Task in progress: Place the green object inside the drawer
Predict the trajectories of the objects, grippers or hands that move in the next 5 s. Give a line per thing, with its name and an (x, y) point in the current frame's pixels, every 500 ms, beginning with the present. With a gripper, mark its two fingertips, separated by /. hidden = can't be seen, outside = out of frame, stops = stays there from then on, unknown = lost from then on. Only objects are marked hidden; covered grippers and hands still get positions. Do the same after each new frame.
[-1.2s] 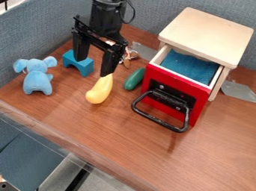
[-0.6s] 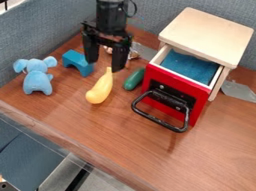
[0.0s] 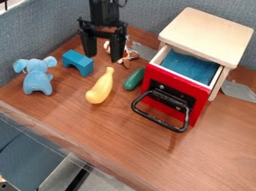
green toy cucumber: (134, 79) (134, 79) (134, 79) (134, 79) (134, 79) (127, 76) (133, 61) (150, 41) (168, 51) (178, 48) (194, 41)
black robot gripper: (91, 56)/(116, 61) (99, 68)/(123, 73) (106, 73)/(130, 77) (110, 75)/(133, 79) (114, 77)/(138, 81) (117, 79)/(133, 81) (124, 65)/(140, 67) (141, 47)/(158, 49) (158, 56)/(176, 58) (168, 55)/(188, 56) (185, 50)/(206, 47)

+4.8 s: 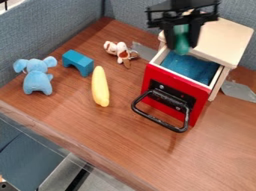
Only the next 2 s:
green toy cucumber: (181, 39) (213, 42) (198, 40) (195, 47) (193, 51)
black robot gripper: (171, 49)/(193, 47) (205, 52)/(225, 48) (192, 49)/(209, 44) (188, 55)/(205, 50) (186, 59)/(203, 54)

